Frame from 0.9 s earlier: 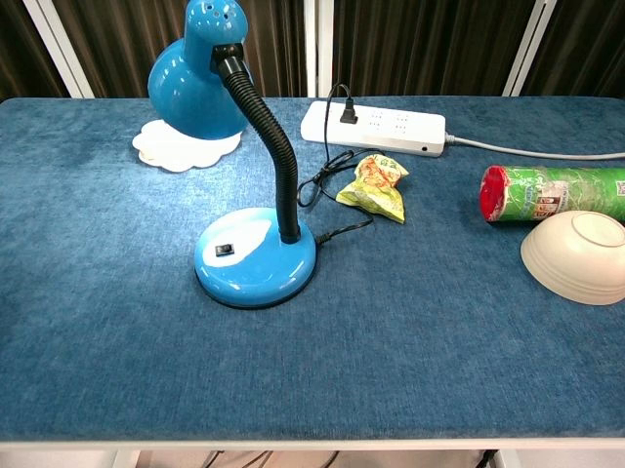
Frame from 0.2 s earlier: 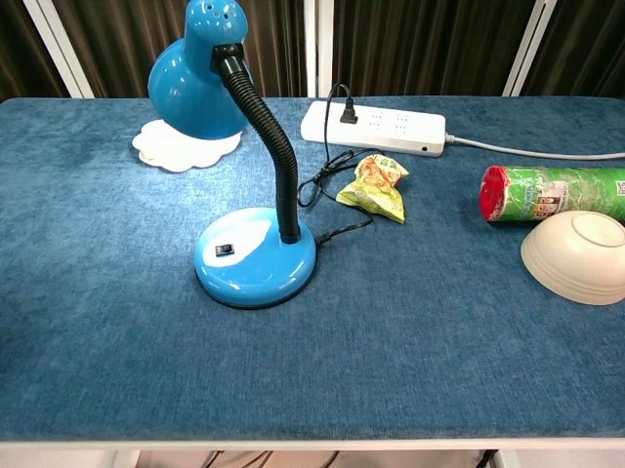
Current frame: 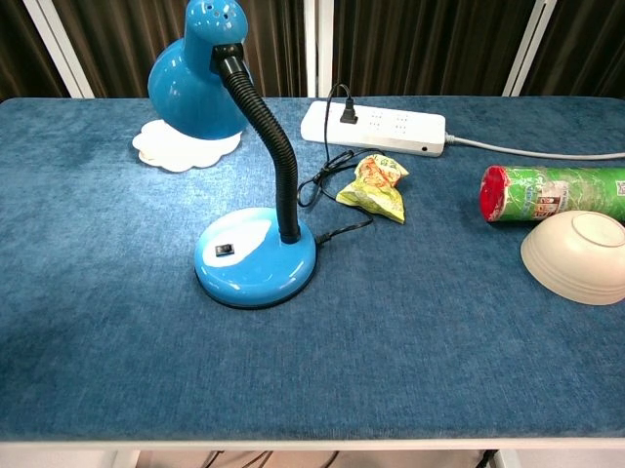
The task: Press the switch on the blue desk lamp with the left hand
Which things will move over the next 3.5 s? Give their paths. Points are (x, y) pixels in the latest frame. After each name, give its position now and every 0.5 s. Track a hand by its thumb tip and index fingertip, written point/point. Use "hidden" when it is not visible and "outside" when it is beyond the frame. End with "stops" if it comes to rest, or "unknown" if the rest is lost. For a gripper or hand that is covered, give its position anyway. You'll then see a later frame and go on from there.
robot hand: outside (61, 244)/(121, 174) (133, 285)/(189, 227) (170, 294)/(223, 247) (176, 292)/(227, 245) (177, 292)/(230, 252) (181, 295)/(232, 252) (138, 232)/(183, 166)

